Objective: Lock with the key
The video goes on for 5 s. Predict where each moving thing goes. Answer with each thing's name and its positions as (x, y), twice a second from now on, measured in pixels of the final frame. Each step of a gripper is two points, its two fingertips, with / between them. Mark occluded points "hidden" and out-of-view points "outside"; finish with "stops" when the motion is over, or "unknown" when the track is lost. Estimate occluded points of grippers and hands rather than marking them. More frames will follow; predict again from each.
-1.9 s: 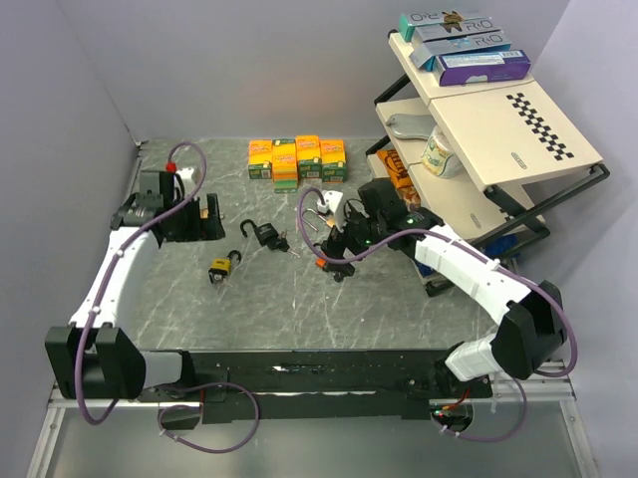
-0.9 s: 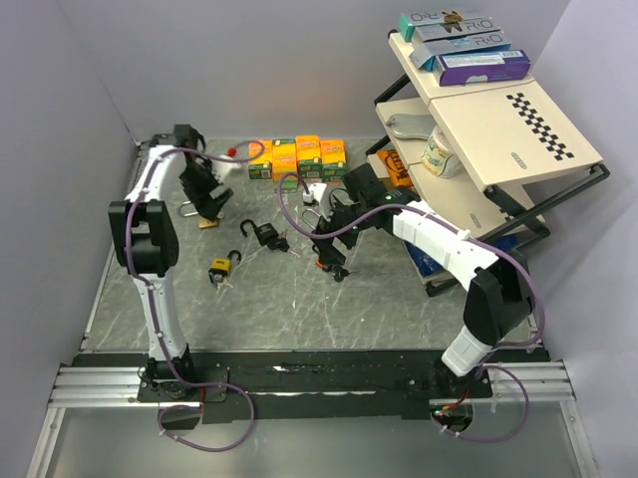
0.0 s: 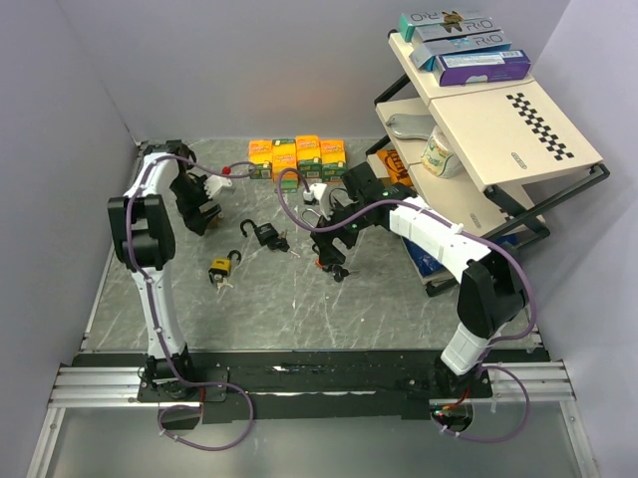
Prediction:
large brass padlock: (199, 214) (199, 214) (205, 223) (238, 211) (264, 213) (271, 216) (277, 218) (283, 212) (287, 206) (293, 212) (296, 215)
robot's left gripper: (196, 213)/(204, 234) (201, 211)/(208, 233) (205, 224)/(211, 240) (228, 197)/(234, 218) (268, 207)/(270, 232) (277, 211)/(278, 236) (268, 198)/(276, 234) (231, 194)/(252, 228) (249, 188)/(263, 227) (277, 212)/(278, 218) (280, 221)/(281, 235)
robot's right gripper: (321, 262)/(330, 237) (323, 263)/(333, 238) (323, 254)/(335, 232) (306, 227)/(321, 217) (285, 217)/(296, 215) (277, 225)/(284, 225) (279, 226)/(281, 226) (288, 212)/(289, 210) (297, 217)/(296, 212) (300, 222)/(299, 216) (304, 223)/(303, 217)

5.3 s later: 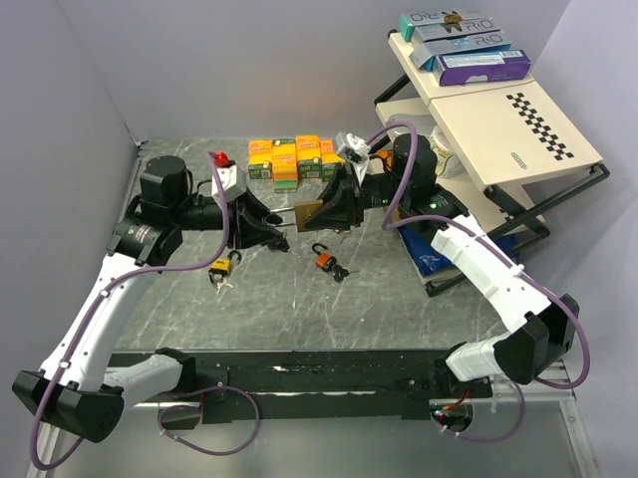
large brass padlock: (296, 215) (296, 215) (296, 214) (299, 209) (303, 201) (306, 186) (310, 176) (308, 194) (303, 223) (298, 234) (298, 205)
robot's left gripper: (281, 220)/(283, 234) (283, 226)/(284, 234) (286, 230)/(287, 231) (292, 227)/(292, 229) (300, 217)/(300, 218) (305, 204)/(305, 205) (314, 193)/(314, 195) (303, 211)/(303, 212) (290, 240)/(290, 242) (288, 244)/(288, 246) (243, 187)/(259, 192)
robot's right gripper: (303, 223)/(302, 216) (303, 223)/(301, 216) (303, 222)/(301, 216) (302, 221)/(301, 215) (303, 211)/(301, 204) (298, 197)/(298, 190) (296, 187)/(296, 180) (299, 212)/(297, 197) (305, 241)/(303, 225) (306, 241)/(306, 238) (304, 224)/(306, 220)

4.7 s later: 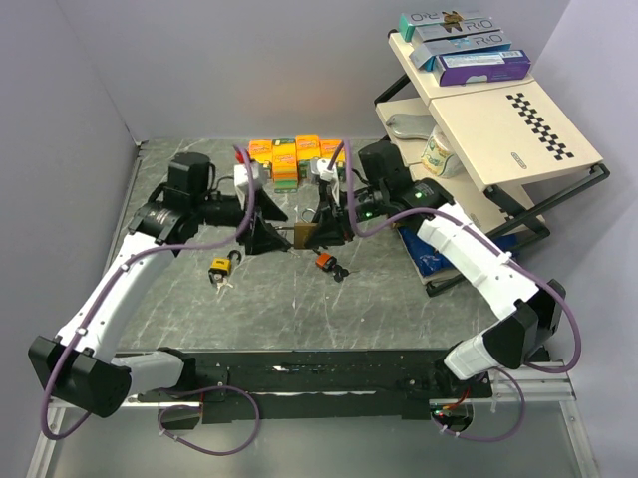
large brass padlock: (297, 235) (298, 188) (264, 188) (256, 187) (249, 186) (247, 187) (244, 189) (243, 189) (243, 189) (243, 189) (210, 176)
robot's left gripper: (286, 218)/(290, 244) (230, 177)/(243, 166) (227, 175)/(236, 153) (245, 191)/(256, 167) (256, 192)/(265, 173) (254, 191)/(263, 172) (251, 194)/(259, 176) (245, 195)/(253, 176) (246, 195)/(253, 176) (244, 194)/(252, 175) (212, 175)/(223, 155)
robot's right gripper: (304, 242)/(304, 237) (299, 198)/(302, 194) (267, 199)/(271, 195) (256, 190)/(260, 186) (252, 192)/(256, 189) (252, 191)/(256, 188) (244, 195)/(260, 181) (255, 199)/(263, 188) (256, 205)/(261, 198) (259, 198)/(259, 198) (266, 220)/(266, 220)

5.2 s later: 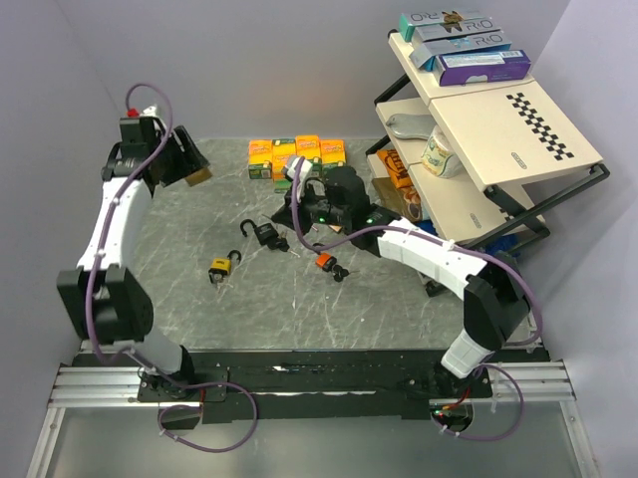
large brass padlock: (193, 169) (174, 208) (163, 213) (157, 214) (157, 214) hidden hidden hidden hidden hidden hidden
small silver key: (268, 217) (273, 209) (276, 207) (275, 206) (270, 203) (261, 209) (259, 218) (249, 209) (215, 209) (186, 217) (180, 220)
robot's left gripper: (185, 174)/(206, 163) (167, 213)/(191, 212) (145, 215)/(169, 217) (139, 212)/(168, 218) (161, 166)/(190, 176) (255, 212)/(261, 228) (262, 222)/(262, 226) (246, 210)/(246, 210) (196, 216)/(197, 216) (180, 217)/(180, 216) (176, 224)/(182, 217)
robot's right gripper: (273, 217)/(273, 217) (277, 211)/(277, 211) (282, 208)/(282, 208) (282, 208)/(282, 208) (275, 201)/(275, 201) (265, 210)/(265, 210) (262, 220)/(262, 220) (264, 223)/(271, 203) (280, 224)/(296, 202) (293, 223)/(311, 202) (298, 226)/(317, 207)

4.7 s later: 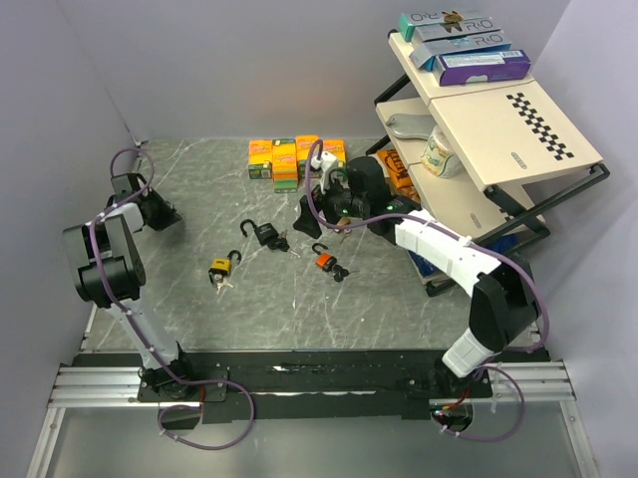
long-shackle brass padlock: (327, 220) (327, 220) (327, 220) (327, 220) (327, 220) (324, 224) (305, 212) (292, 226) (291, 232) (294, 220) (296, 215)
robot's left gripper: (178, 218)/(179, 217) (174, 229)/(187, 216) (173, 212)/(196, 196) (190, 205)/(214, 196) (190, 203)/(214, 195) (193, 194)/(216, 188) (224, 201)/(239, 210) (264, 219)/(266, 245) (273, 245)/(273, 245) (277, 222)/(277, 222) (280, 216)/(280, 217)
robot's right gripper: (295, 225)/(312, 205) (300, 224)/(319, 206) (311, 230)/(331, 213) (324, 225)/(344, 209) (331, 233)/(349, 216) (333, 231)/(344, 220) (316, 214)/(325, 201) (302, 246)/(304, 232) (305, 253)/(305, 238) (318, 242)/(319, 220) (310, 232)/(309, 205)

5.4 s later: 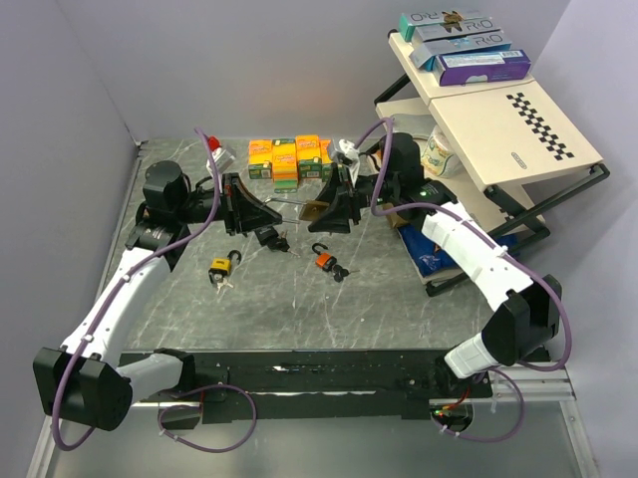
long-shackle brass padlock: (298, 211) (296, 215) (296, 217) (298, 216) (295, 209) (284, 186) (269, 181) (265, 180) (262, 181) (259, 185) (259, 189)
robot's left gripper: (281, 217)/(281, 218) (280, 221)/(280, 222) (283, 223)/(283, 224) (289, 222)/(289, 223) (297, 223)/(297, 230) (255, 187)/(268, 179) (259, 187)/(270, 170) (262, 185)/(271, 169) (265, 182)/(271, 171) (256, 182)/(262, 172) (258, 187)/(263, 176)
robot's right gripper: (307, 228)/(305, 213) (305, 227)/(304, 223) (304, 229)/(303, 225) (301, 227)/(300, 223) (295, 226)/(294, 223) (287, 198)/(289, 194) (266, 196)/(271, 192) (266, 194)/(270, 190) (265, 194)/(269, 190) (273, 199)/(280, 189) (274, 208)/(280, 198)

